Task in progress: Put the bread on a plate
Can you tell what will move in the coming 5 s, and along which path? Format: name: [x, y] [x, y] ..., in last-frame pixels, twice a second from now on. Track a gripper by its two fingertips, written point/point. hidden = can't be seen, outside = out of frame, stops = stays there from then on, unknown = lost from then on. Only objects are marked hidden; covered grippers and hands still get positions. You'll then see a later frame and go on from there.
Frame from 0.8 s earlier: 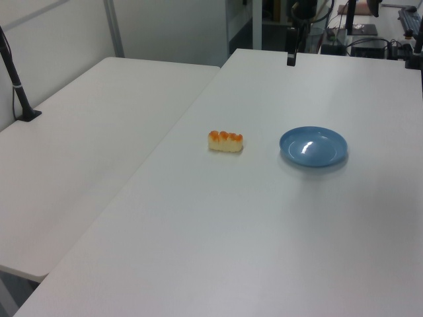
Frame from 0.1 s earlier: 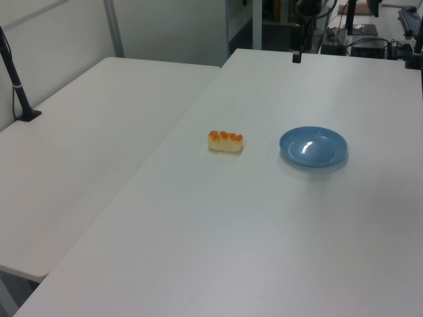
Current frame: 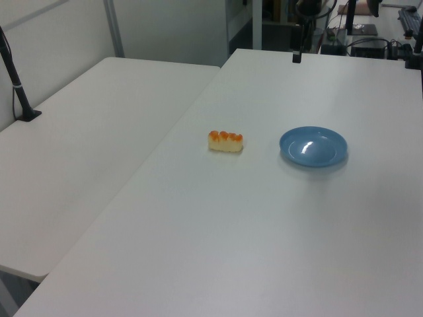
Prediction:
gripper: [306, 50]/[297, 62] [306, 50]/[297, 62] [307, 49]/[297, 61] [307, 49]/[298, 61] [296, 51]/[288, 64] [274, 71]/[266, 84] [260, 88]/[251, 102] [245, 105]/[236, 120] [235, 118]/[226, 133] [233, 130]/[224, 145] [231, 136]/[223, 151]

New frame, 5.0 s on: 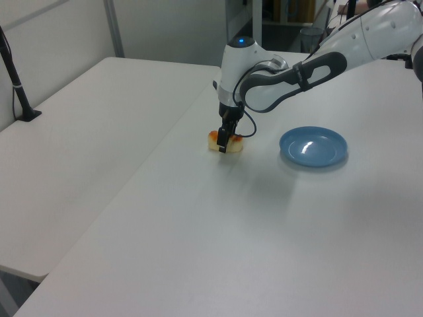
bread roll: [225, 141] [224, 139] [225, 113] [247, 92] [274, 95] [294, 116] [299, 132] [302, 144] [304, 149] stops
gripper: [231, 136]/[223, 151] [227, 142]/[222, 150] [224, 118]/[219, 126] [246, 90]/[241, 97] [278, 93]/[274, 100] [296, 119]/[293, 127] [305, 133]/[303, 142] [302, 145]/[300, 154] [303, 141]/[300, 155] [300, 126]/[295, 141] [293, 80]/[284, 94]

